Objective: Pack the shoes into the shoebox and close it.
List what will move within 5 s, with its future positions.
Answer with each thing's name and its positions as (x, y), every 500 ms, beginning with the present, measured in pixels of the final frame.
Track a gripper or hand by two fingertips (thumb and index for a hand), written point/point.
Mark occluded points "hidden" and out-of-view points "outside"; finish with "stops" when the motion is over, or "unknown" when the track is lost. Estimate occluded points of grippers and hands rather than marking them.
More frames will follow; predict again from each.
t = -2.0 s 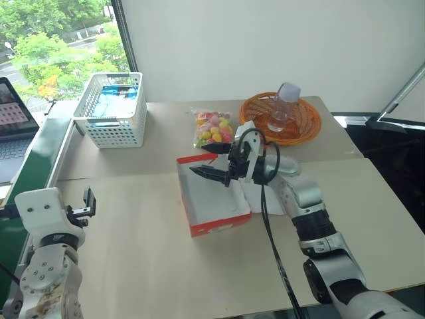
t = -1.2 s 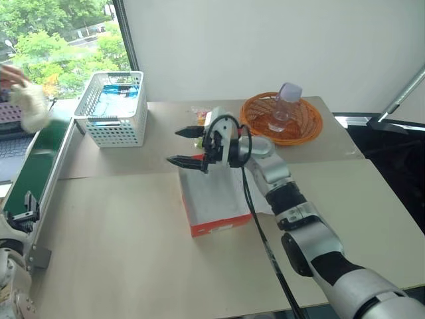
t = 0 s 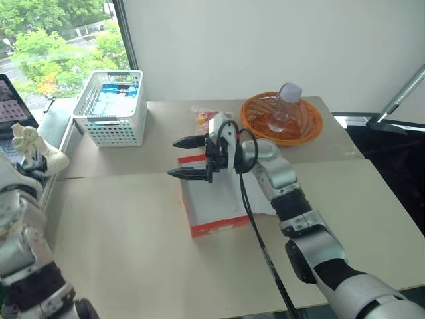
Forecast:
cream perforated shoe: (41, 153) (28, 183) (23, 210) (39, 152) (161, 136) (185, 138) (187, 128) (189, 128) (196, 119) (219, 144) (234, 189)
red shoebox with hinged lid: (226, 191) (226, 191) (226, 191) (226, 191) (226, 191) (226, 191) (226, 191) (226, 191) (226, 191) (226, 191) (234, 193)
left gripper: (7, 153)/(38, 150) (12, 169)/(28, 166) (5, 193)/(17, 193) (23, 145)/(32, 141) (158, 133)/(165, 134) (186, 131)/(193, 132) (187, 121)/(194, 121) (188, 120)/(195, 120) (161, 124)/(192, 133) (120, 118)/(152, 126) (127, 129)/(160, 136)
right gripper: (173, 145)/(167, 173) (177, 145)/(171, 172) (177, 144)/(171, 171) (179, 138)/(171, 162) (189, 122)/(185, 123) (196, 116)/(193, 113) (195, 114)/(192, 106) (196, 110)/(195, 105) (207, 100)/(205, 98) (215, 124)/(212, 125) (226, 169)/(224, 172)

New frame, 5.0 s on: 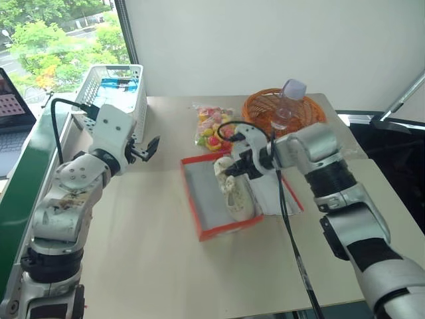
cream perforated shoe: (234, 189) (237, 195) (237, 197) (234, 197) (230, 197) (229, 197) (227, 197) (226, 197) (234, 197) (236, 198) (228, 198)
cream perforated shoe: hidden hidden hidden hidden (41, 120) (28, 147) (15, 175) (7, 199) (17, 208) (58, 179) (141, 130)
red shoebox with hinged lid: (234, 193) (240, 195) (241, 197) (241, 197) (240, 197) (239, 197) (237, 197) (236, 197) (243, 197) (246, 197) (238, 197)
left gripper: (127, 129)/(160, 136) (127, 129)/(158, 137) (104, 140)/(136, 147) (52, 166)/(85, 167) (0, 191)/(35, 188) outside outside outside (0, 243)/(7, 248) (41, 184)/(48, 185) (124, 135)/(130, 136)
right gripper: (226, 169)/(224, 172) (222, 169)/(218, 180) (210, 166)/(205, 181) (188, 159)/(183, 179) (166, 152)/(160, 177) (167, 153)/(161, 178) (171, 154)/(165, 179) (175, 153)/(167, 176) (179, 147)/(170, 169) (178, 126)/(167, 137) (194, 119)/(190, 116)

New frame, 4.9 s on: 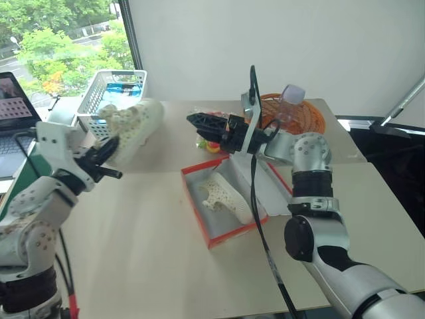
cream perforated shoe: (228, 198) (228, 198) (228, 198) (228, 198) (228, 198) (229, 198) (230, 198) (233, 201) (236, 201) stops
cream perforated shoe: (131, 131) (183, 128) (199, 132) (209, 130) (215, 153) (217, 187) (217, 200) (215, 204) stops
left gripper: (112, 136)/(119, 137) (169, 131)/(175, 132) (182, 132)/(188, 135) (174, 139)/(189, 145) (147, 148)/(165, 156) (134, 164)/(151, 172) (145, 180)/(161, 193) (154, 189)/(169, 203) (163, 193)/(176, 209) (168, 193)/(181, 209) (166, 188)/(179, 204)
right gripper: (190, 117)/(186, 118) (211, 129)/(205, 110) (209, 122)/(205, 113) (216, 118)/(212, 113) (215, 139)/(212, 139) (211, 172)/(209, 175) (210, 188)/(208, 191) (212, 196)/(214, 198) (216, 201)/(220, 203) (208, 189)/(211, 197) (207, 179)/(202, 192)

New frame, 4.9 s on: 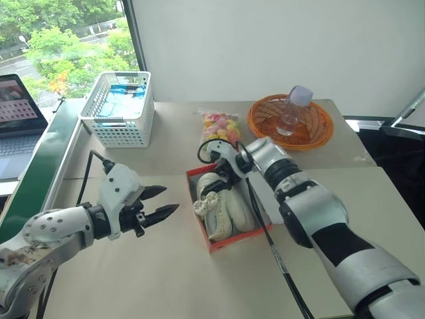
left gripper: (167, 188)/(179, 204) (166, 187)/(178, 204) (156, 194)/(167, 212) (149, 197)/(161, 223) (149, 194)/(163, 225) (156, 193)/(168, 225) (171, 192)/(177, 223) (184, 188)/(185, 220) (181, 185)/(181, 216) (176, 185)/(177, 216) (172, 187)/(174, 218)
right gripper: (206, 182)/(201, 195) (210, 166)/(206, 179) (212, 178)/(209, 185) (210, 196)/(207, 199) (207, 203)/(204, 205) (216, 189)/(213, 191) (252, 190)/(249, 193) (287, 236)/(284, 237) (281, 236)/(278, 238) (283, 210)/(280, 212) (270, 186)/(267, 188)

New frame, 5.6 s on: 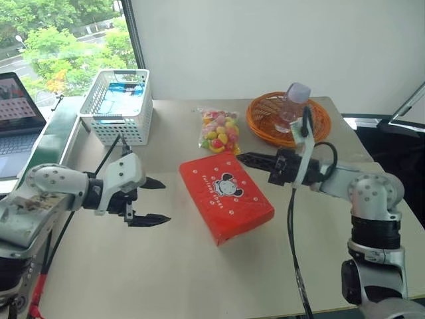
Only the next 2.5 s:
left gripper: (166, 187)/(171, 219) (163, 187)/(171, 218) (161, 187)/(171, 217) (161, 177)/(176, 206) (142, 180)/(163, 203) (135, 191)/(160, 210)
right gripper: (238, 156)/(235, 158) (221, 171)/(217, 174) (213, 190)/(210, 193) (221, 167)/(219, 192) (267, 156)/(256, 178) (284, 173)/(270, 189)
human hand: outside outside outside outside (7, 161)/(13, 174) (15, 175)/(16, 184)

